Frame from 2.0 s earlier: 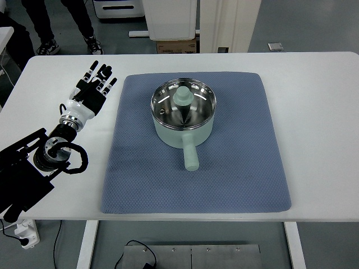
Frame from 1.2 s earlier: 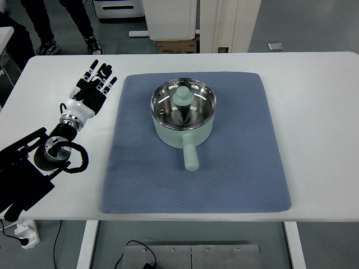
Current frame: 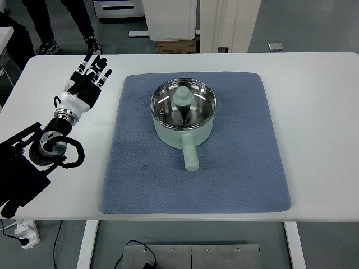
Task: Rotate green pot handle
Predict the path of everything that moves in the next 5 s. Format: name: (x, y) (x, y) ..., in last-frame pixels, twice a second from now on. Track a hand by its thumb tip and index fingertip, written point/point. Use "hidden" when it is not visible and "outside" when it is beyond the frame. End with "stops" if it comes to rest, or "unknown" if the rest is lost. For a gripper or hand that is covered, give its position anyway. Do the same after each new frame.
black and white robot hand: (104, 59)/(91, 53) (105, 60)/(91, 54) (90, 49)/(76, 40) (72, 18)/(57, 0) outside (152, 73)/(170, 26) (162, 155)/(221, 96) (159, 179)/(226, 144) (162, 177)/(228, 147) (161, 178)/(224, 156) (159, 188)/(220, 174)

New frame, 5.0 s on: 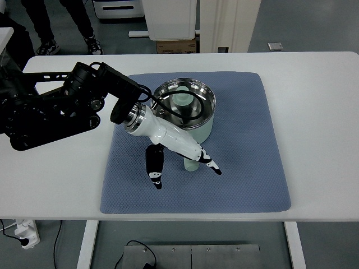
green pot with glass lid: (184, 117) (182, 118) (180, 118) (175, 115) (172, 112) stops
black and white robot hand: (159, 188)/(220, 174) (153, 191)/(211, 181) (130, 184)/(186, 178) (106, 172)/(161, 169) (97, 155)/(149, 150) (93, 148)/(142, 142) (122, 171)/(179, 161) (180, 134)/(228, 89) (173, 38)/(173, 3) (131, 34)/(116, 10) (109, 40)/(94, 36)

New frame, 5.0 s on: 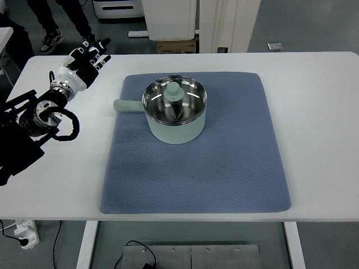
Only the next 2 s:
black and white robot hand: (109, 40)/(94, 36) (102, 43)/(87, 45) (107, 48)/(91, 54) (114, 49)/(99, 53) (119, 50)/(103, 53)

